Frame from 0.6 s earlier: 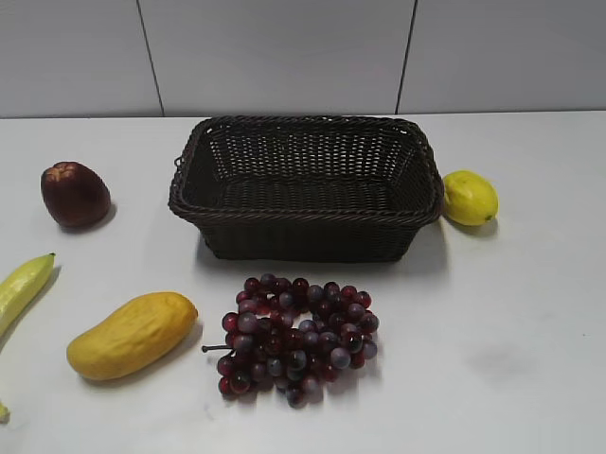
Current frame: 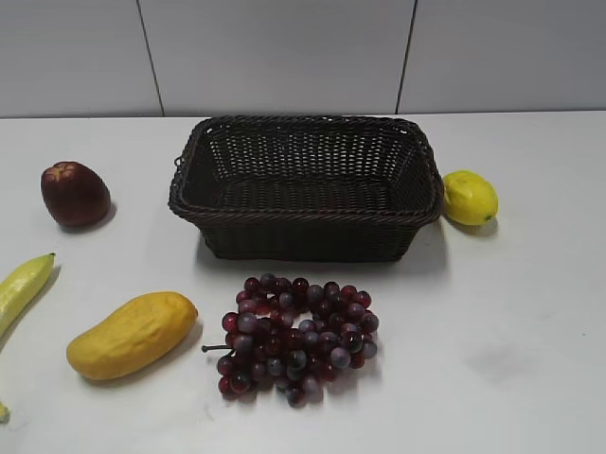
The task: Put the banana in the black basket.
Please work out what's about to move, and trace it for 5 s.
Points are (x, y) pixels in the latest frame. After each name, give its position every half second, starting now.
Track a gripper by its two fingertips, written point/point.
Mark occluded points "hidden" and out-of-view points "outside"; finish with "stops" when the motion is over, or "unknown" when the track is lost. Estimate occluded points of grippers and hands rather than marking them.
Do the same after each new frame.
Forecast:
yellow banana: (13, 303) (13, 303) (13, 303) (13, 303) (13, 303) (11, 249) (85, 148) (202, 34) (285, 120) (299, 184) (293, 195)
robot's left gripper: outside outside outside outside outside/(10, 343) outside outside/(10, 95) outside/(219, 18) (299, 108)/(303, 139) (303, 128)/(312, 172) (232, 19)/(260, 60)

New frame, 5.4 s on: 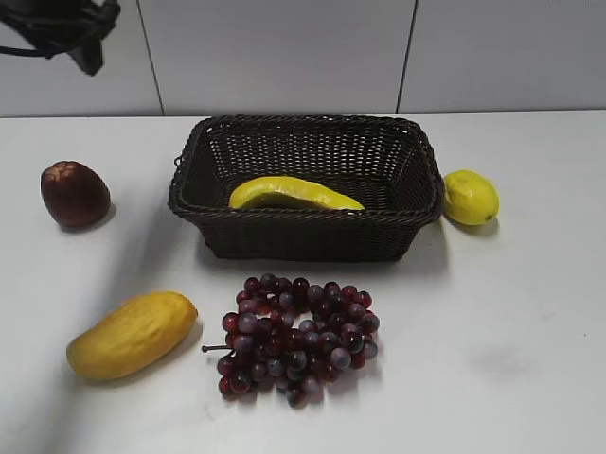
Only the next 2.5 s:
robot's left gripper: (53, 49)/(99, 69) outside/(24, 74) outside outside outside outside

